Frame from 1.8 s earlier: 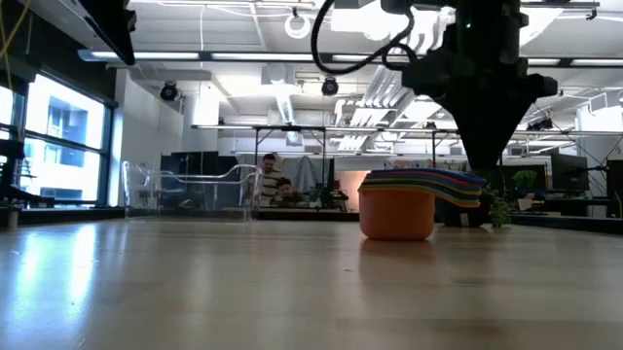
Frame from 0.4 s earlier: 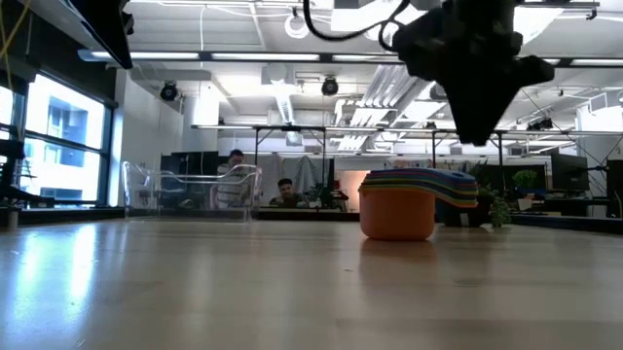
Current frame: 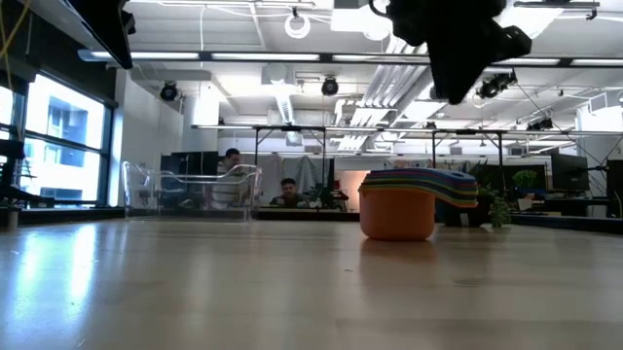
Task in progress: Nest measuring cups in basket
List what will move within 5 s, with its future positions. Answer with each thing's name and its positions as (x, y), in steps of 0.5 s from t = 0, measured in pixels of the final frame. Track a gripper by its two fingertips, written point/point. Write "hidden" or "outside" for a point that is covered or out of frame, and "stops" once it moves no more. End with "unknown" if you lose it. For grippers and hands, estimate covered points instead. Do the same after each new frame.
stack of colorful measuring cups: (407, 200) (407, 200) (407, 200) (407, 200) (407, 200) (407, 200) (408, 201) (406, 201) (399, 201) (383, 194) (379, 195)
robot's right gripper: (444, 100)/(454, 105) (418, 63)/(446, 75) (403, 85)/(441, 104) (418, 132)/(462, 146) (411, 170)/(453, 179) (411, 199)/(453, 202) (414, 204)/(449, 206) (421, 205)/(444, 206) (422, 205)/(445, 207) (396, 189)/(418, 194) (398, 196)/(419, 199)

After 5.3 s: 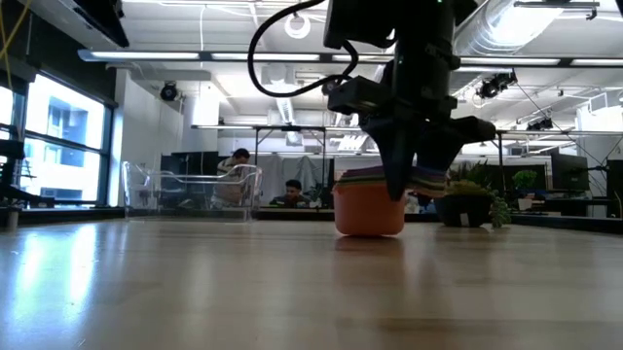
stack of colorful measuring cups: (380, 197) (378, 198) (358, 198) (343, 197) (338, 197) (338, 197) (338, 197) (334, 197) (330, 195) (328, 195) (321, 190)
robot's left gripper: (127, 48)/(124, 43) (137, 26)/(135, 20) (135, 55)/(133, 48) (140, 80)/(139, 76) (146, 108)/(146, 106) (147, 117)/(147, 117) stops
robot's right gripper: (399, 198)/(418, 201) (396, 200)/(415, 203) (382, 199)/(400, 202) (362, 197)/(378, 201) (358, 197)/(372, 200) (357, 196)/(371, 200) (356, 196)/(371, 200) (356, 196)/(372, 200) (346, 193)/(361, 198) (346, 193)/(361, 198) (337, 190)/(351, 195)

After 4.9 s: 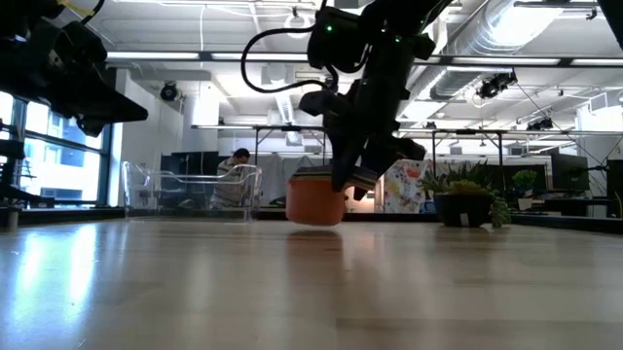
stack of colorful measuring cups: (323, 193) (312, 174) (301, 154) (288, 140) (272, 131) (256, 121) (241, 147) (225, 182) (219, 199) stops
robot's right gripper: (339, 191)/(354, 196) (325, 175)/(339, 181) (316, 152)/(328, 158) (313, 138)/(323, 143) (306, 114)/(314, 119) (285, 116)/(294, 121) (259, 150)/(268, 154) (245, 189)/(256, 193) (245, 201)/(259, 205) (234, 190)/(260, 199) (244, 107)/(268, 122)

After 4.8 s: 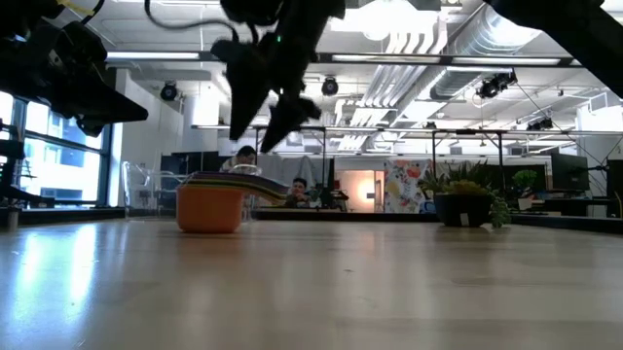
robot's left gripper: (146, 116)/(146, 115) (146, 116)/(146, 116) (146, 116)/(146, 116) (146, 116)/(146, 116) (146, 116)/(146, 116) (146, 116)/(146, 116) (146, 116)/(146, 116) (146, 116)/(146, 116) (146, 116)/(146, 116) (150, 114)/(150, 113) (149, 82)/(148, 81)
robot's right gripper: (237, 143)/(264, 155) (279, 60)/(298, 76) (391, 38)/(398, 59) (469, 70)/(466, 91) (489, 92)/(483, 115) (495, 103)/(484, 125) (507, 96)/(490, 123) stops

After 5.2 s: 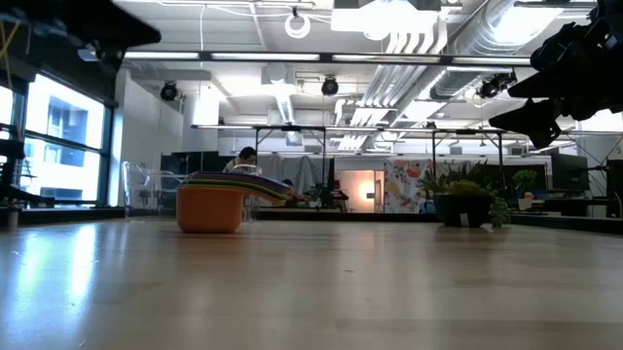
stack of colorful measuring cups: (221, 199) (221, 199) (221, 199) (221, 199) (221, 199) (221, 199) (211, 197) (209, 196) (210, 196) (209, 196) (195, 198)
robot's left gripper: (159, 42)/(159, 41) (203, 6)/(202, 5) (245, 41)/(244, 40) (264, 92)/(263, 92) (265, 130)/(256, 128) (258, 163)/(245, 162) (254, 185)/(241, 185) (253, 186)/(241, 185) (240, 165)/(227, 161) (209, 164)/(194, 159) (192, 179)/(176, 173)

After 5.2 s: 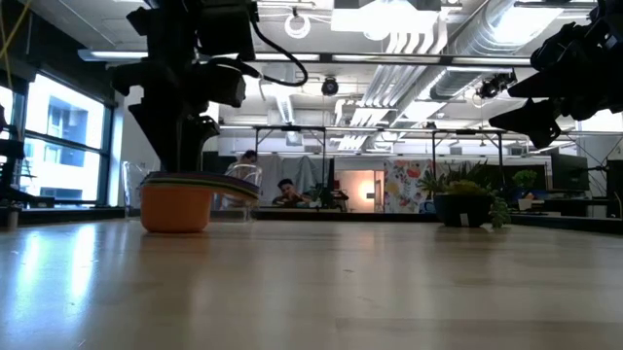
stack of colorful measuring cups: (188, 199) (188, 199) (188, 199) (188, 199) (188, 199) (186, 199) (180, 199) (169, 198) (161, 196) (157, 195) (147, 194)
robot's left gripper: (191, 181)/(174, 174) (218, 150)/(207, 145) (236, 158)/(229, 154) (233, 165)/(223, 158) (227, 189)/(216, 185) (226, 210)/(216, 210) (225, 211)/(220, 211) (225, 211)/(220, 211) (217, 208)/(212, 208) (212, 202)/(205, 202) (207, 203)/(197, 202)

